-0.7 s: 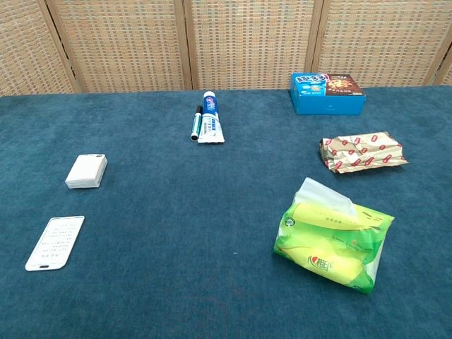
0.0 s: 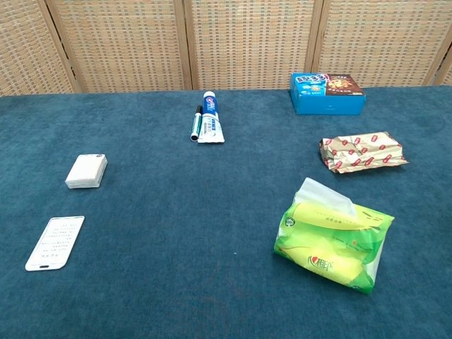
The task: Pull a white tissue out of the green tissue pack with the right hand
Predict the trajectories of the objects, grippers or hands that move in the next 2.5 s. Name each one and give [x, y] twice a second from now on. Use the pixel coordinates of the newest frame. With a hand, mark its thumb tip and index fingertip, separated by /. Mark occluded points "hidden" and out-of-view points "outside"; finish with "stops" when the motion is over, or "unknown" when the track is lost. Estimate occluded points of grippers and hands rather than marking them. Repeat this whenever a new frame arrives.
white tissue: [326, 201] [326, 201] [325, 201] [325, 202] [329, 179] [335, 134]
right robot hand: outside [430, 220]/[355, 132] [357, 223]/[313, 169] [332, 212]/[318, 187] [327, 153]/[328, 146] [326, 62]/[329, 54]

